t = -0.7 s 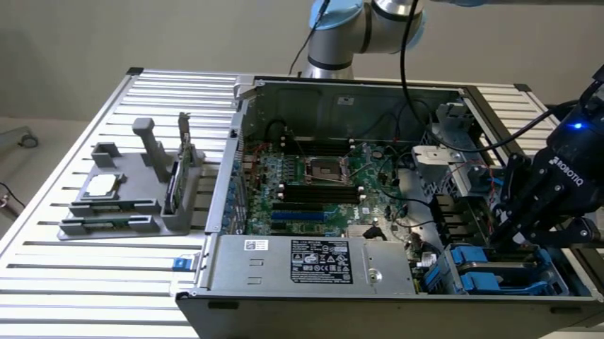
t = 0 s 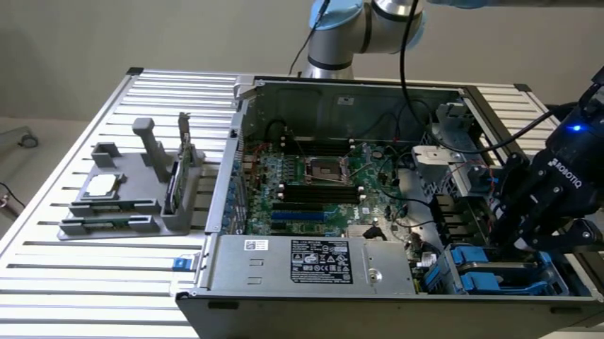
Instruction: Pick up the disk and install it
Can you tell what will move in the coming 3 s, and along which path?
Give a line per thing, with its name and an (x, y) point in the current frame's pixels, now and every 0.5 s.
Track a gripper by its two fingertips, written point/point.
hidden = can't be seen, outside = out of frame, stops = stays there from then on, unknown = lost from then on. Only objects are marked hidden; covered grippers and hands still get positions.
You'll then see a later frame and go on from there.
gripper: (505, 252)/(496, 239) (515, 253)/(498, 227) (517, 252)/(497, 221) (510, 249)/(489, 218) (497, 244)/(481, 218) (484, 235)/(476, 222) (474, 227)/(474, 226)

